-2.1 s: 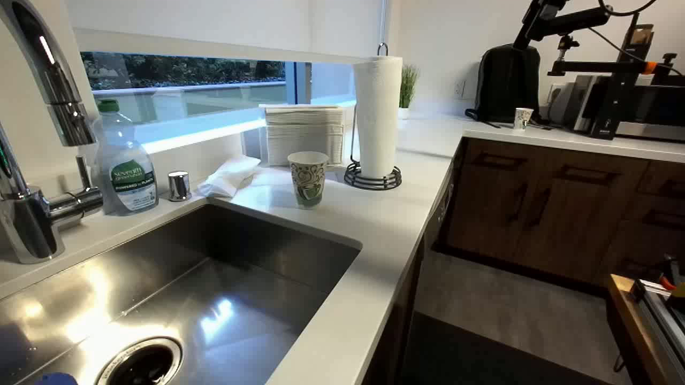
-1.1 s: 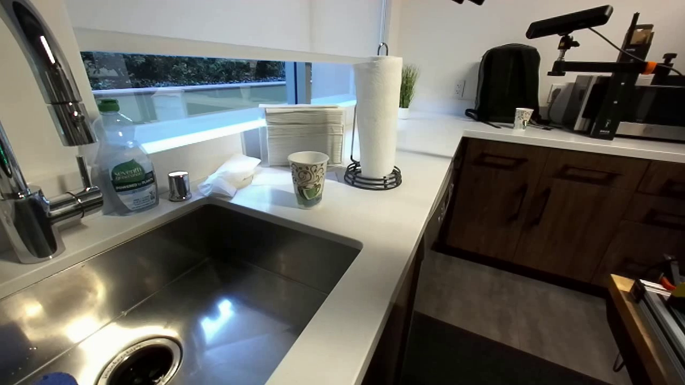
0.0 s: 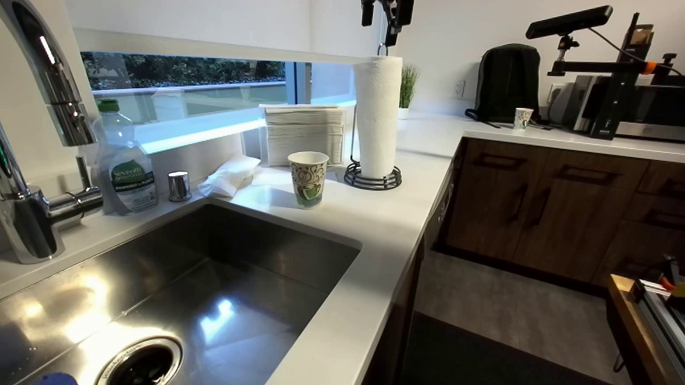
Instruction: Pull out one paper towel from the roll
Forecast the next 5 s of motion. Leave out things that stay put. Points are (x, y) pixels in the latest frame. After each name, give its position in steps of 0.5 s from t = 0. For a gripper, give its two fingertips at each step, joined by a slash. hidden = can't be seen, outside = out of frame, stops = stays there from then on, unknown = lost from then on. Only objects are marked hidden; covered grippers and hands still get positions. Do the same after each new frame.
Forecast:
white paper towel sheet: (378, 118) (378, 118) (378, 118) (379, 118) (380, 118) (381, 118) (380, 120) (385, 126) (379, 135) stops
gripper: (367, 26)/(389, 44) (366, 46)/(388, 64) (359, 43)/(380, 61) (354, 57)/(371, 74) (361, 71)/(368, 77) (371, 74)/(371, 75) (365, 81)/(365, 81) (369, 104)/(369, 104) (355, 119)/(356, 119) (356, 125)/(357, 126) (351, 80)/(364, 90)

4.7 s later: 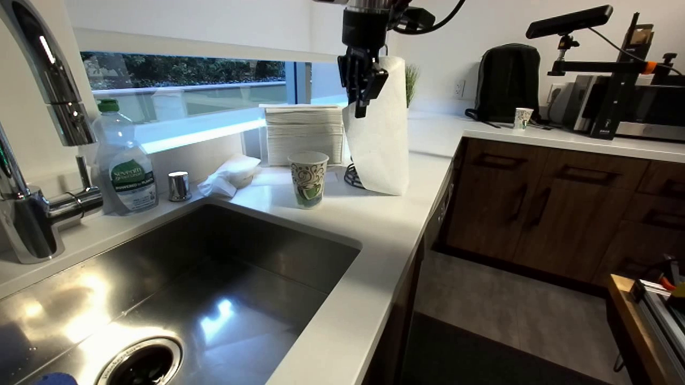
gripper: (353, 111)/(360, 116) (359, 58)/(372, 72) (381, 54)/(380, 67) (392, 58)/(384, 69) (406, 62)/(388, 76) (439, 61)/(410, 73) (441, 61)/(407, 69) (426, 71)/(384, 73) (411, 74)/(367, 69) (383, 76)/(347, 65) (398, 70)/(362, 63)

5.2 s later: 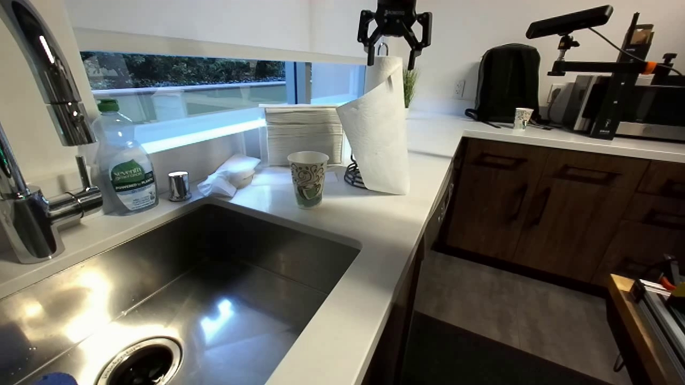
white paper towel sheet: (378, 133) (378, 133) (378, 133) (376, 134) (380, 137) (392, 143) (390, 147) (386, 148) stops
gripper: (409, 70)/(372, 66) (412, 80)/(377, 79) (400, 87)/(372, 84) (393, 87)/(376, 85) (385, 92)/(385, 92) (388, 109)/(387, 109) (379, 111)/(378, 111) (379, 106)/(372, 105) (385, 106)/(364, 103) (385, 111)/(368, 109) (378, 110)/(377, 110)

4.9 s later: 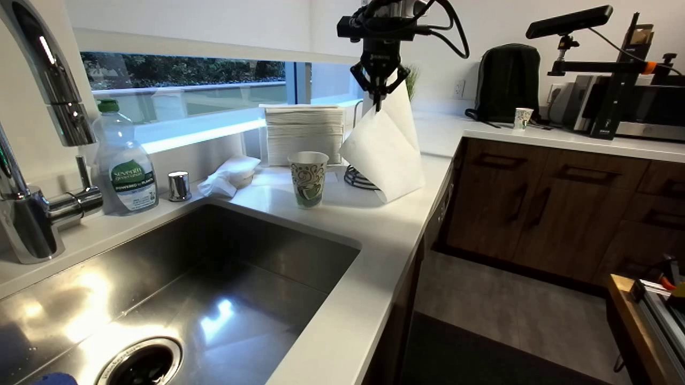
white paper towel sheet: (385, 148) (378, 147) (367, 142) (355, 136) (351, 132) (360, 137) (376, 150) (393, 158) (416, 168) (428, 174) (427, 183)
gripper: (378, 110)/(377, 110) (375, 110)/(375, 110) (368, 99)/(367, 99) (362, 89)/(361, 89) (362, 86)/(362, 86) (364, 95)/(364, 95) (371, 120)/(371, 120) (380, 140)/(380, 140) (395, 161)/(394, 161) (401, 174)/(400, 174) (398, 188)/(397, 188)

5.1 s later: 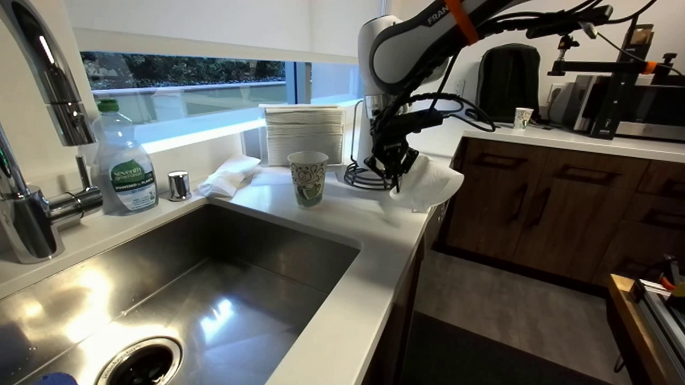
white paper towel sheet: (426, 185) (424, 188) (425, 190) (429, 201) (433, 212) (442, 225) (456, 235) (457, 223) (434, 183) (410, 152) (399, 149)
gripper: (396, 192)/(395, 192) (393, 195)/(392, 196) (396, 208)/(396, 208) (402, 215)/(402, 215) (407, 228)/(407, 228) (413, 237)/(413, 238) (425, 243)/(425, 243) (425, 223)/(425, 224) (412, 139)/(412, 139) (400, 83)/(400, 83) (390, 77)/(390, 77)

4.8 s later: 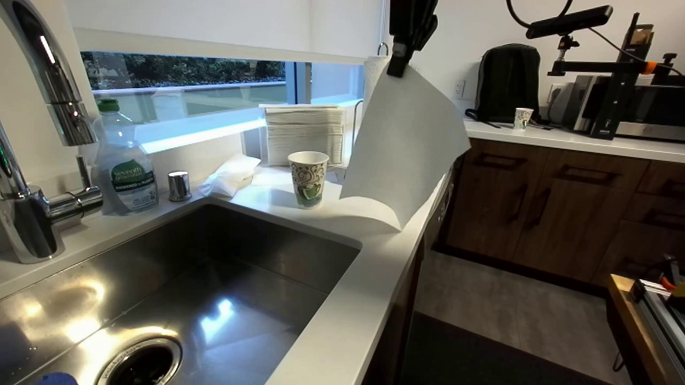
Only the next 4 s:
white paper towel sheet: (404, 144) (391, 157) (379, 178) (383, 195) (386, 201) (387, 201) (390, 202) stops
gripper: (396, 78)/(395, 78) (387, 92)/(387, 92) (387, 128)/(386, 128) (394, 162)/(393, 162) (399, 171)/(398, 171) (402, 174)/(395, 174) (411, 164)/(384, 165) (424, 146)/(389, 147) (452, 117)/(425, 122)

